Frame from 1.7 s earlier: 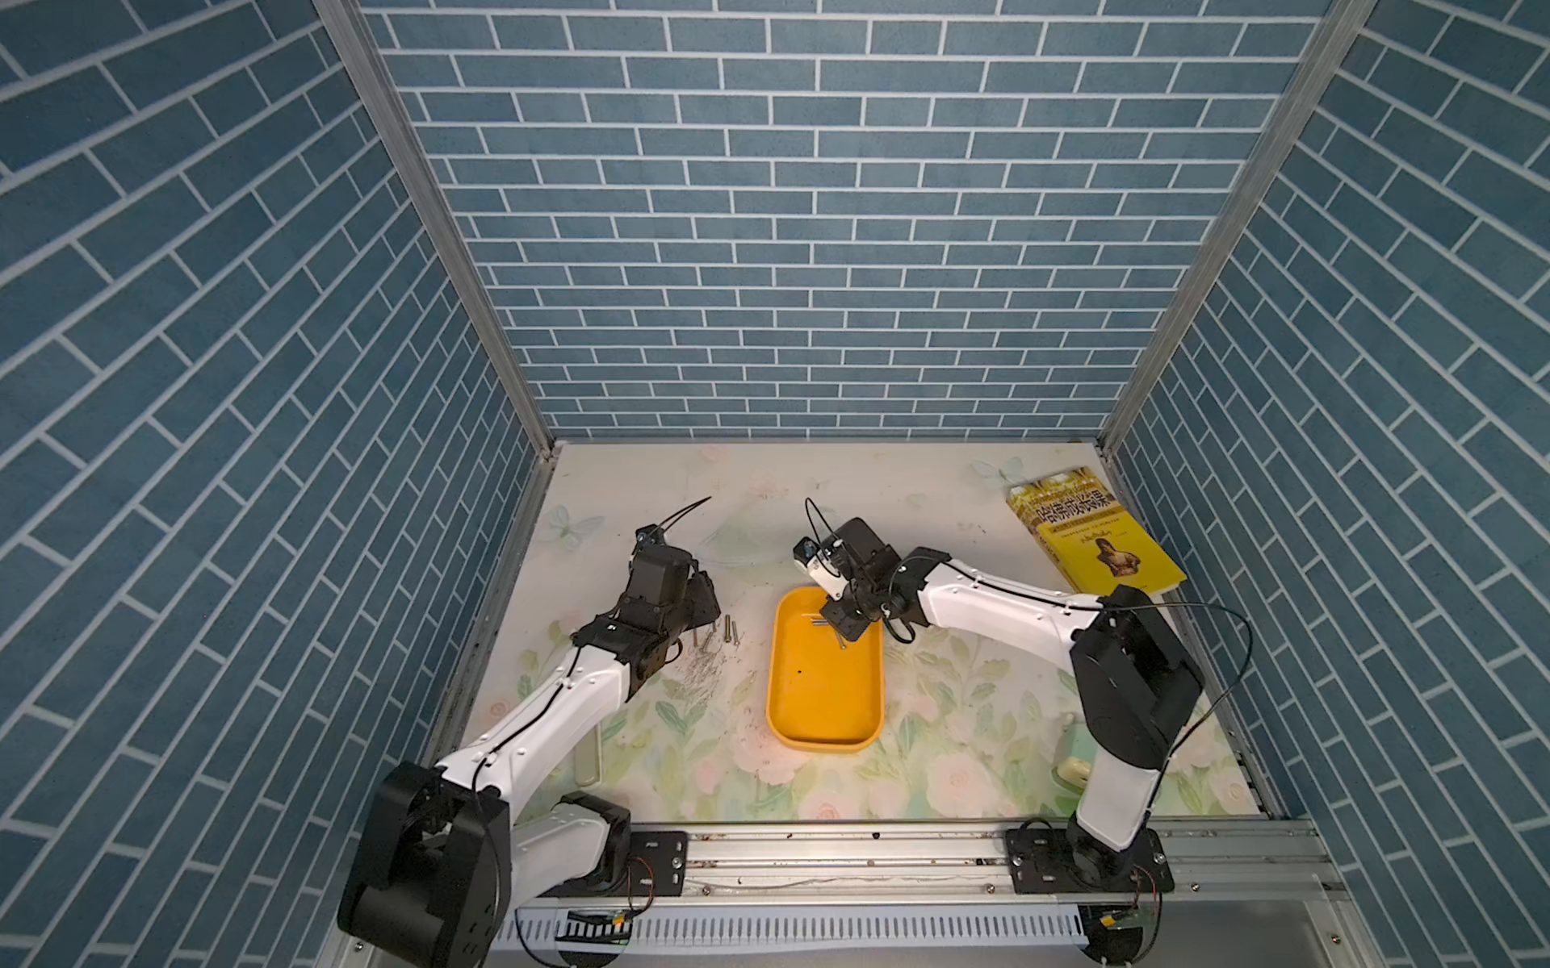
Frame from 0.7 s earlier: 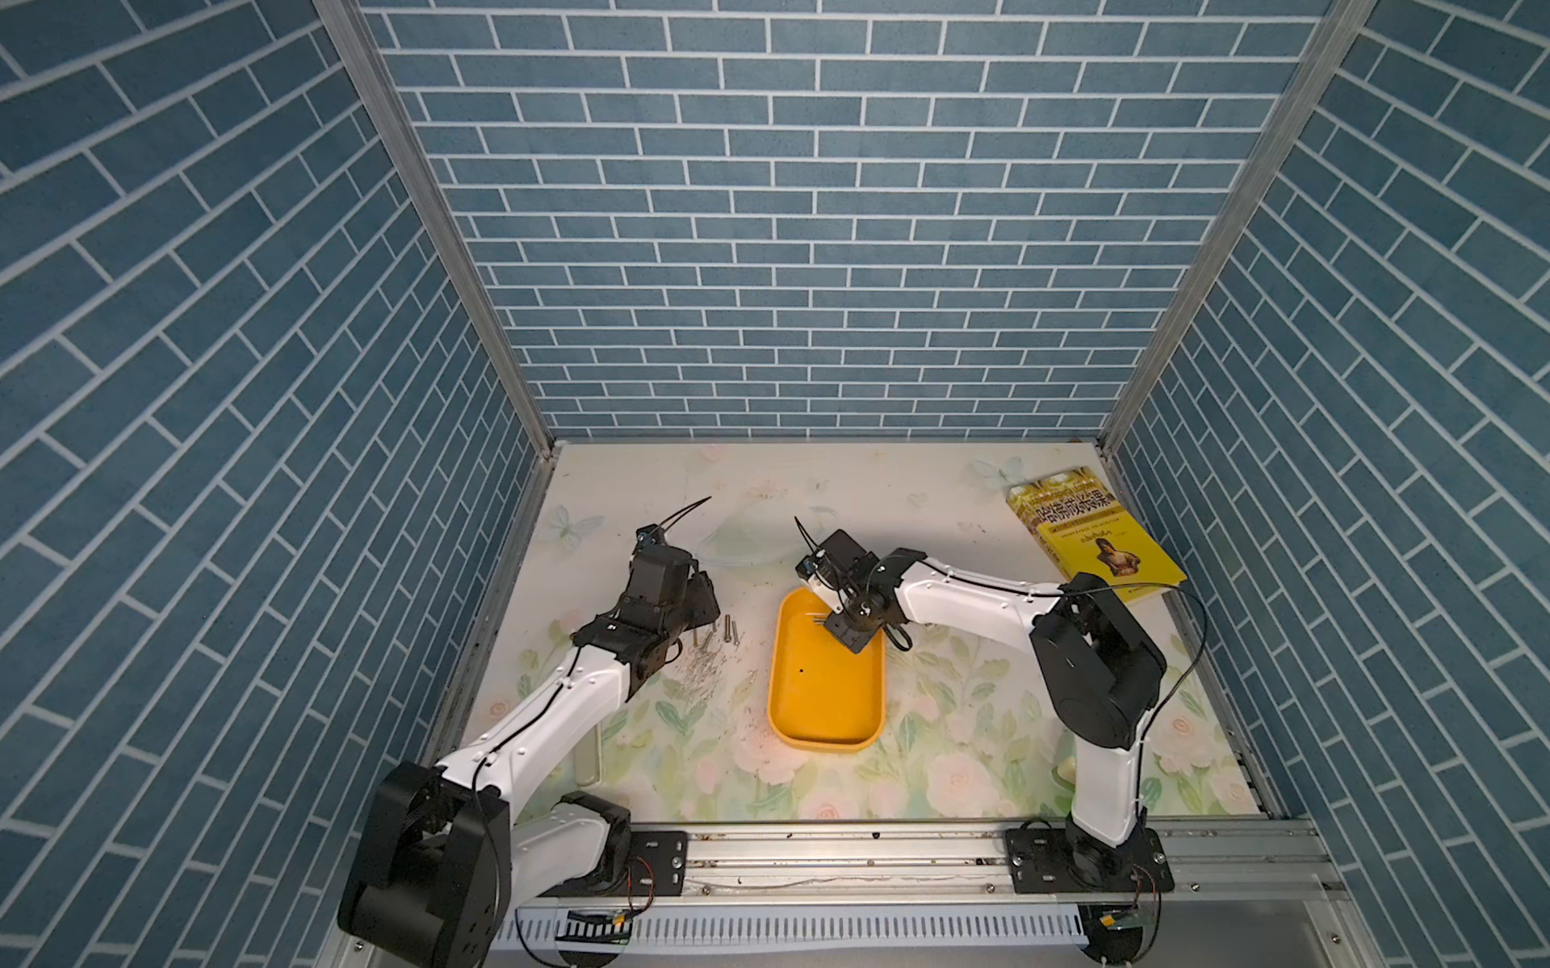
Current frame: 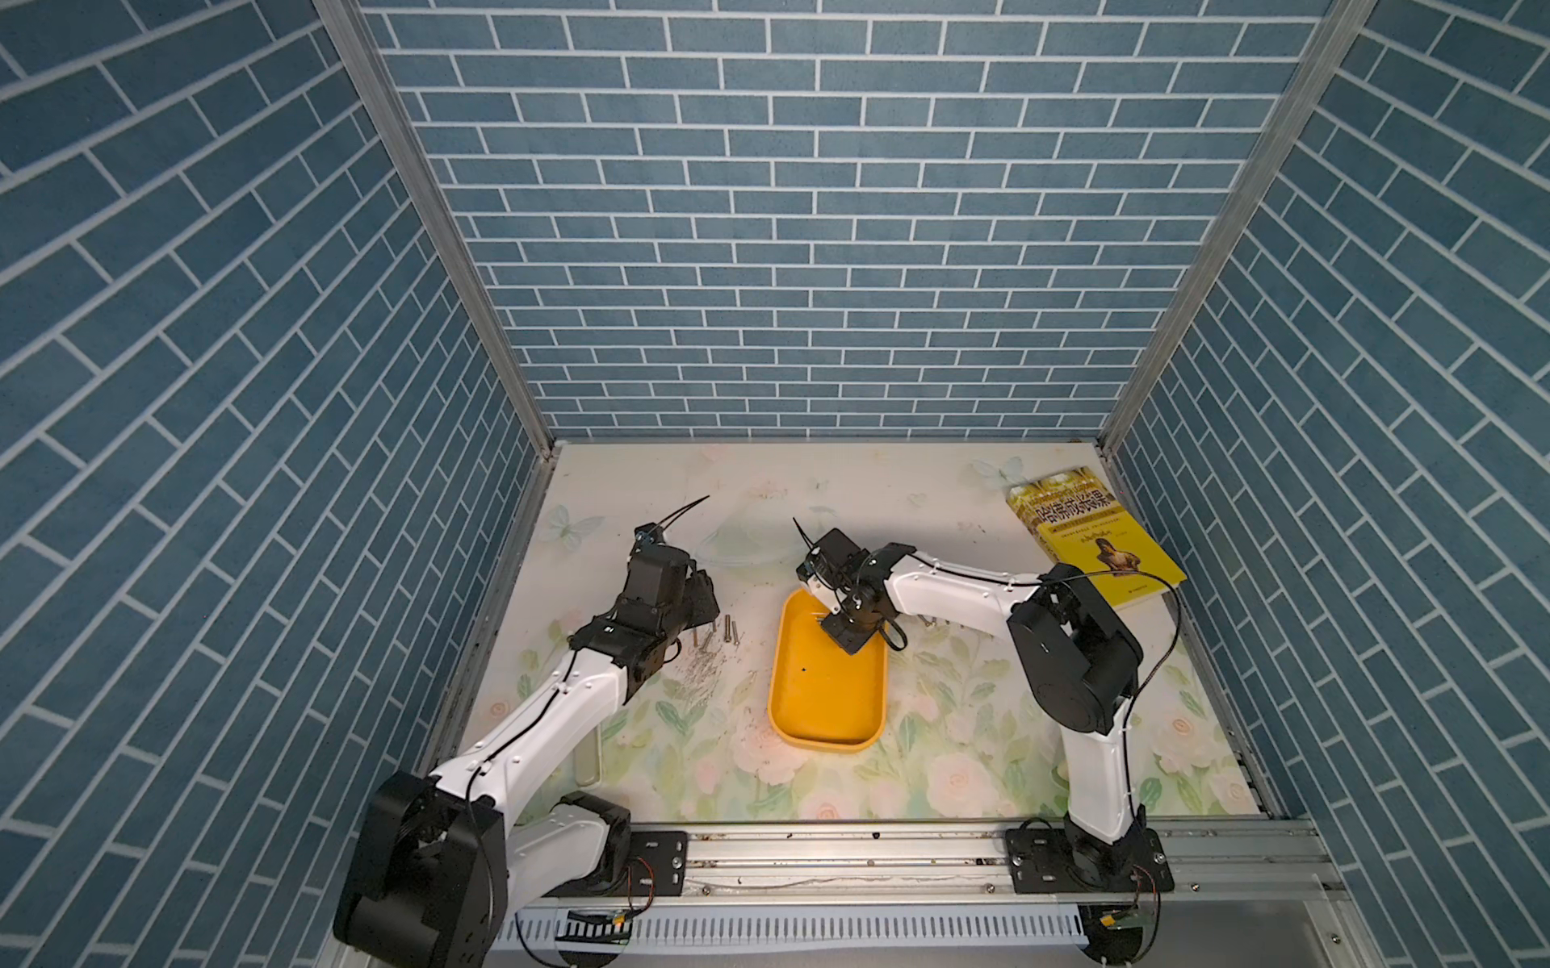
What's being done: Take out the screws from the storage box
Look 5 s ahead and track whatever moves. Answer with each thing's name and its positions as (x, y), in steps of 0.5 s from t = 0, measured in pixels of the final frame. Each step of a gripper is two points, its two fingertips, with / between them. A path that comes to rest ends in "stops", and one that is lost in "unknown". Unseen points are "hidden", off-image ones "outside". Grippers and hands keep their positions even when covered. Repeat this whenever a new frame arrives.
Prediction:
robot's left gripper: (678, 592)/(710, 582) (677, 588)/(711, 578) (708, 581)/(745, 579) (778, 569)/(818, 578) (822, 610)/(854, 624) (827, 625)/(855, 639) (833, 619)/(859, 633) (825, 617)/(850, 630) (824, 615)/(848, 628) stops
robot's right gripper: (846, 635)/(851, 630) (846, 631)/(847, 629) (849, 586)/(851, 585) (936, 587)/(938, 586) (944, 595)/(946, 594) (936, 596)/(939, 596) (930, 594)/(941, 591) stops

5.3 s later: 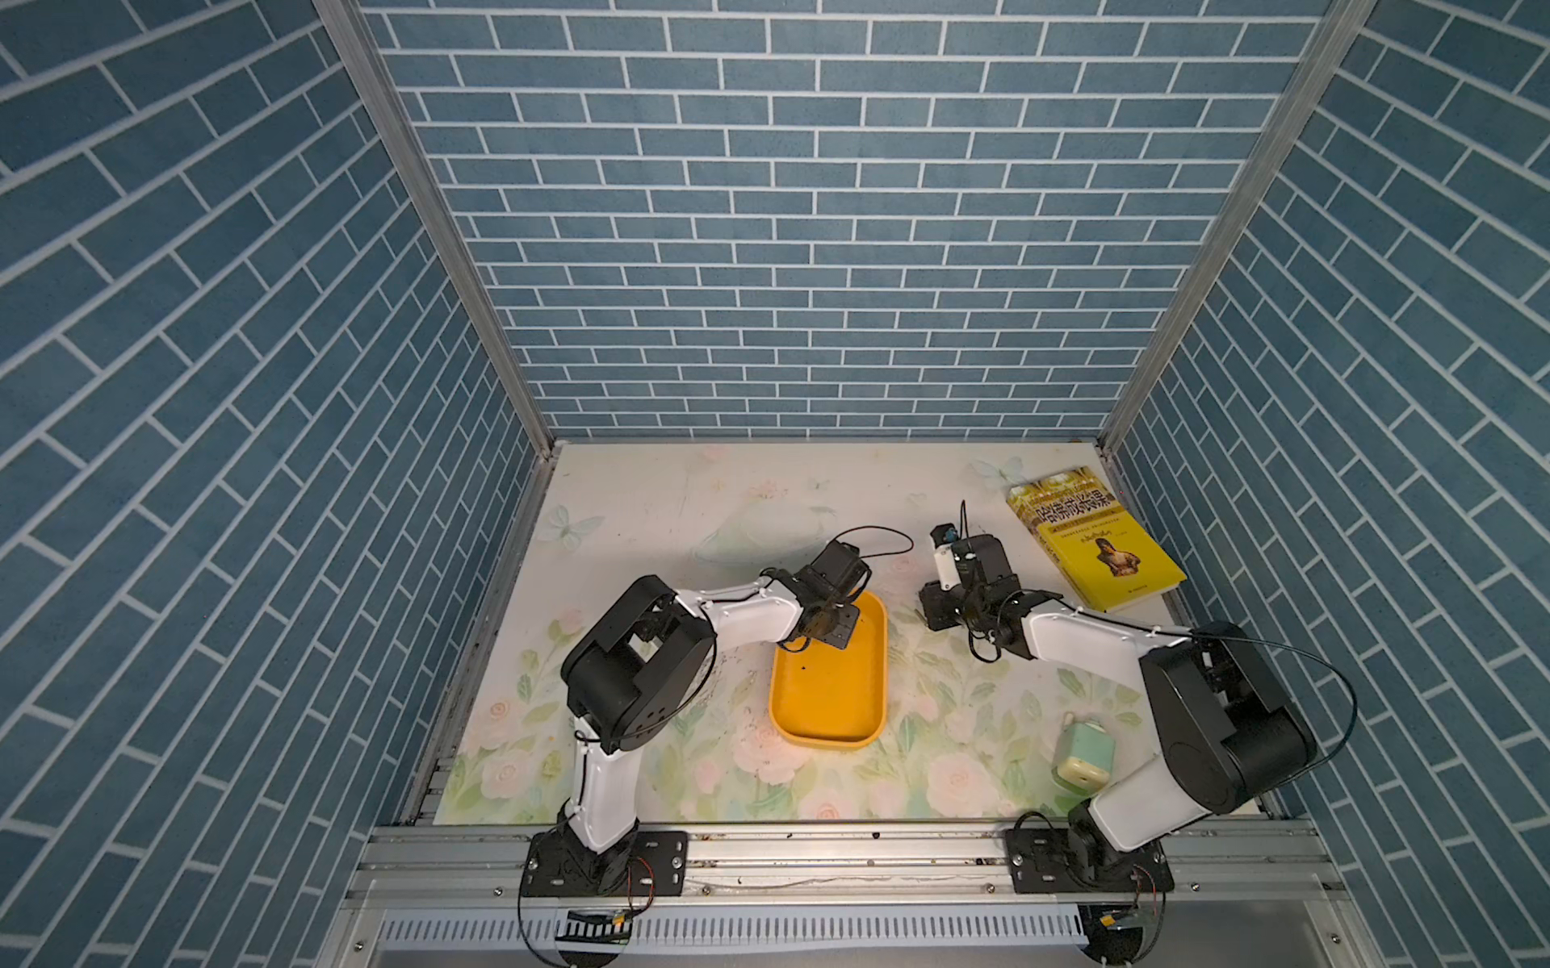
robot's left gripper: (832, 622)/(835, 623) (836, 627)/(838, 629) (787, 594)/(790, 595) (675, 612)/(678, 611) (660, 629)/(671, 624) (660, 631)/(682, 621) (728, 613)/(759, 612) (802, 631)/(832, 639) (841, 658)/(867, 668) stops
robot's right gripper: (921, 596)/(934, 593) (921, 583)/(936, 578) (851, 614)/(862, 601) (821, 643)/(828, 621) (814, 650)/(818, 635) (835, 639)/(837, 630) (846, 616)/(851, 600) (920, 583)/(941, 565) (947, 577)/(978, 560) (938, 582)/(970, 563) (934, 584)/(966, 564)

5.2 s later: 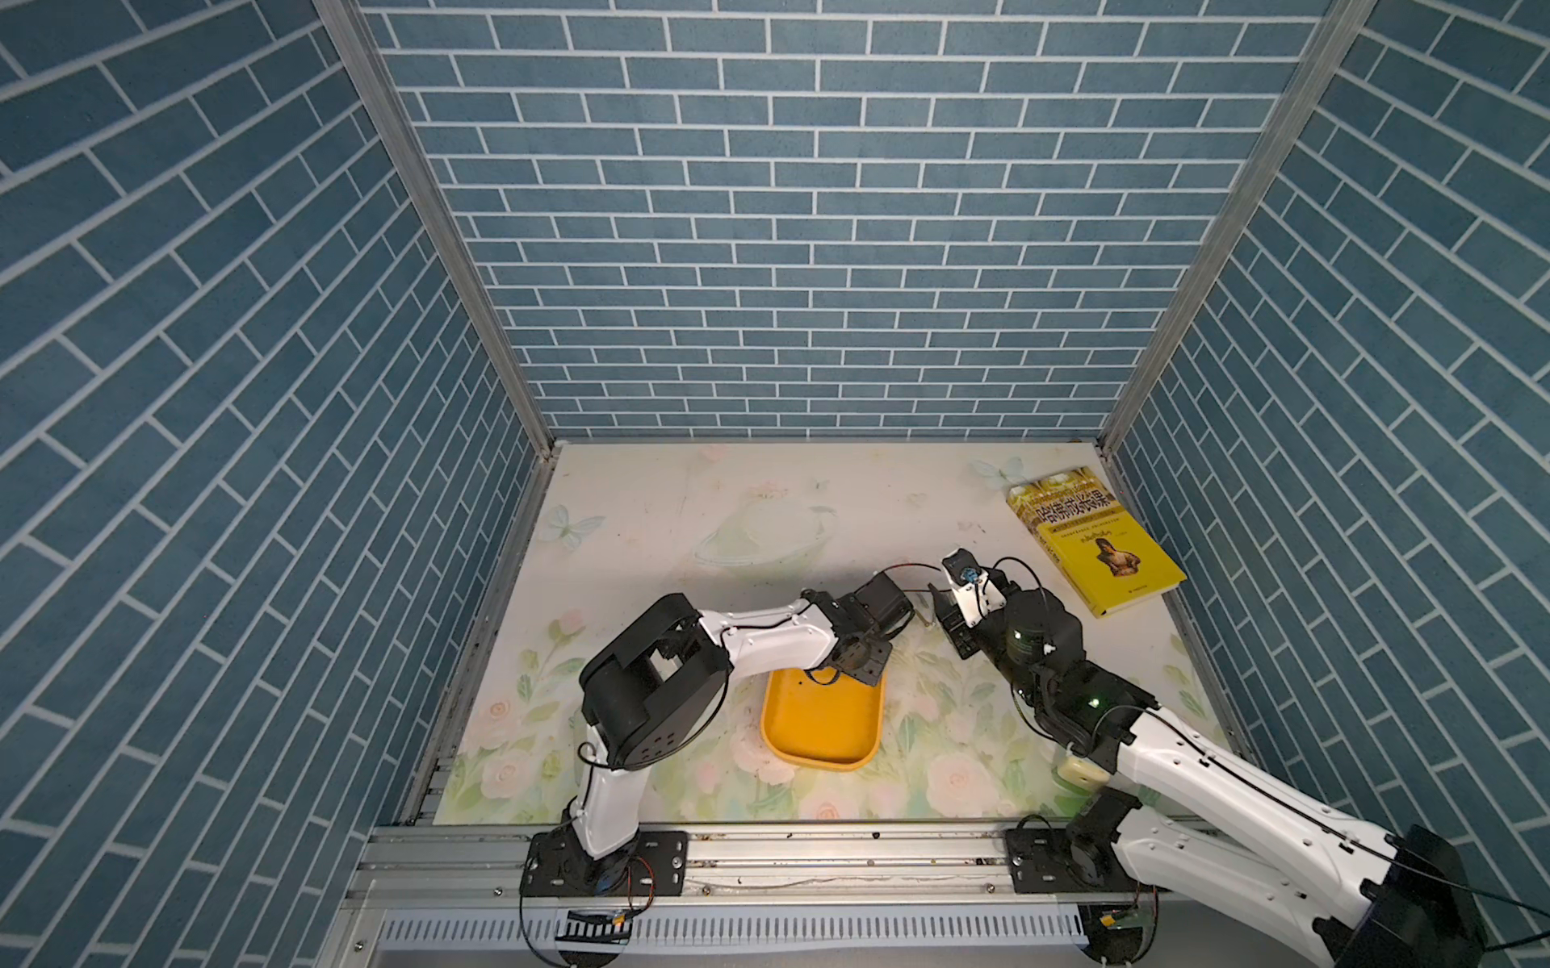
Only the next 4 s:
robot's left gripper: (852, 655)/(871, 664) (845, 663)/(866, 674) (850, 679)/(863, 686) (862, 673)/(864, 674) (858, 605)/(861, 606) (717, 626)/(720, 626) (715, 642)/(717, 641) (675, 610)/(729, 583) (584, 589)/(642, 548)
robot's right gripper: (932, 586)/(964, 565) (925, 589)/(957, 567) (921, 590)/(954, 567) (923, 588)/(954, 566) (947, 577)/(984, 559) (949, 580)/(987, 563) (950, 576)/(994, 559) (1004, 588)/(1073, 590) (1021, 580)/(1086, 585)

